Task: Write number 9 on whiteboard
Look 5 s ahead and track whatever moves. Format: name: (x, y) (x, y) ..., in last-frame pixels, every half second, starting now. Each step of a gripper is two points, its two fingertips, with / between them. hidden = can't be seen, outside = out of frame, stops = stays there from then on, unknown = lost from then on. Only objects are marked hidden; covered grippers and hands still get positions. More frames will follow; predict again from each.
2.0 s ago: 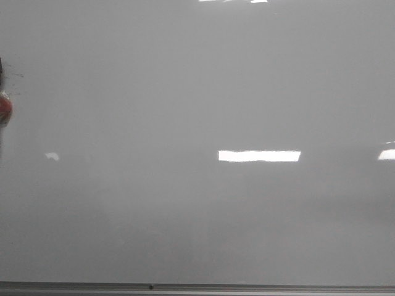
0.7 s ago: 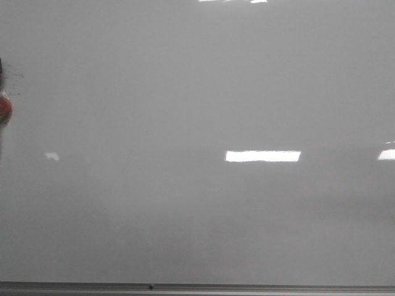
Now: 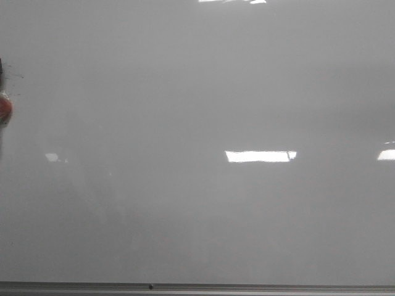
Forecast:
whiteboard marker with red magnet: (2, 105) (2, 105) (2, 104) (2, 104) (3, 104) (4, 105) (49, 103) (122, 101) (119, 105) (126, 104) (179, 82)
left gripper: outside outside outside (7, 112)/(0, 107) (10, 110)/(1, 105) (13, 109)/(1, 103) (33, 131)/(21, 112) (64, 168)/(54, 128) (71, 169)/(62, 127) (71, 164)/(62, 124) (39, 135)/(33, 110)
right gripper: outside outside outside outside outside outside outside (352, 5)/(365, 15) (228, 44)/(250, 63) (137, 74)/(163, 100) (191, 59)/(208, 78)

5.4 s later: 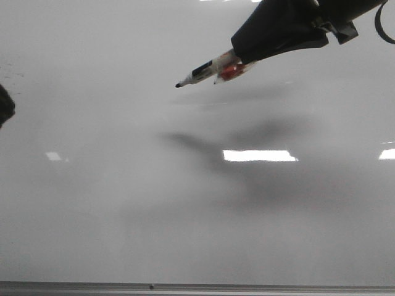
whiteboard marker with red magnet: (223, 63) (234, 73) (198, 121) (236, 69) (229, 128) (181, 93) (124, 44) (88, 34) (79, 57) hidden hidden
left gripper: (12, 111)/(7, 97) (17, 106)/(12, 91) (20, 105)/(15, 89) (35, 90)/(32, 74) (38, 87)/(33, 71) (55, 78)/(55, 57) (62, 73)/(66, 47) (57, 77)/(60, 48) (48, 97)/(49, 73) outside outside
right gripper: (236, 47)/(246, 60) (244, 58)/(251, 69) (208, 105)/(215, 116) (247, 51)/(254, 63) (240, 110)/(249, 123) (211, 60)/(227, 78) (162, 11)/(183, 30) (120, 7)/(141, 23) outside outside outside

